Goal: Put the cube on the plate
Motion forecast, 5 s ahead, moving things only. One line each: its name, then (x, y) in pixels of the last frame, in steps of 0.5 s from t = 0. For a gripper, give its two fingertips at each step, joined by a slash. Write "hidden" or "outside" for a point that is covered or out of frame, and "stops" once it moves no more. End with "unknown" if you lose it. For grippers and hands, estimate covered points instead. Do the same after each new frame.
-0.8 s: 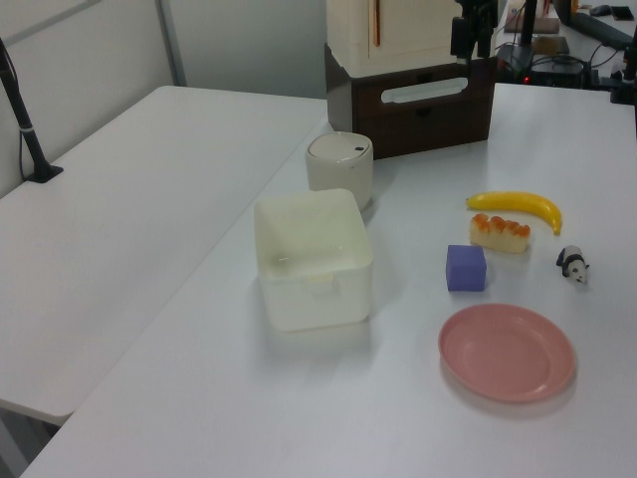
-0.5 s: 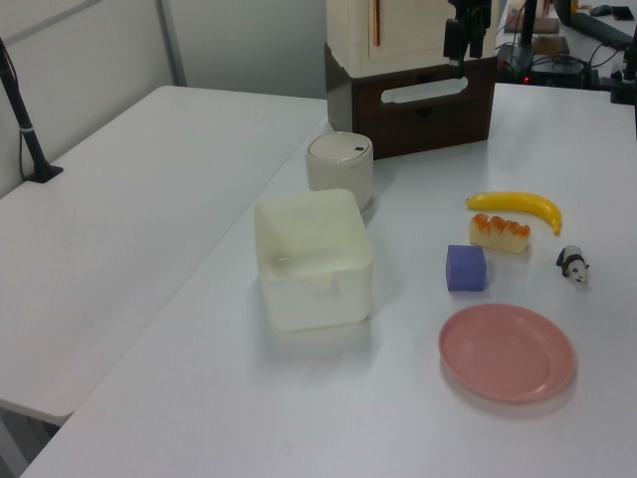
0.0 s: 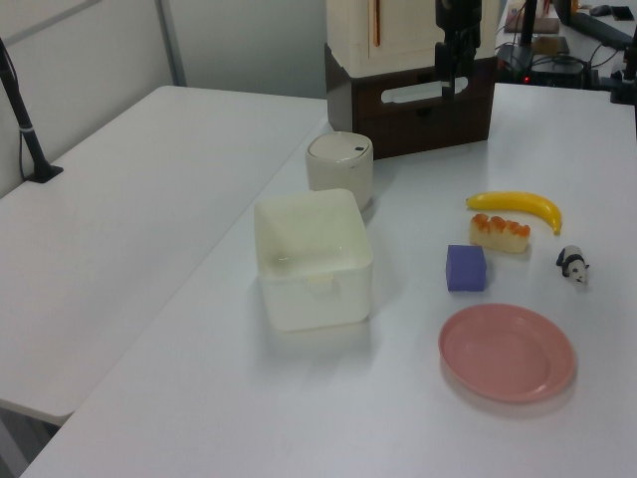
purple cube: (466, 268) (466, 268) (466, 268) (466, 268) (466, 268) (466, 268) (465, 269) (465, 269) (475, 269) (498, 303) (510, 329)
gripper: (468, 77)/(450, 98) (456, 87)/(439, 108) (450, 117)/(438, 141) (458, 150)/(450, 177) (469, 183)/(462, 213) (471, 221)/(473, 251) (466, 243)/(470, 273) (460, 256)/(462, 274) (467, 255)/(472, 273) (489, 284)/(500, 307) (482, 266)/(499, 305)

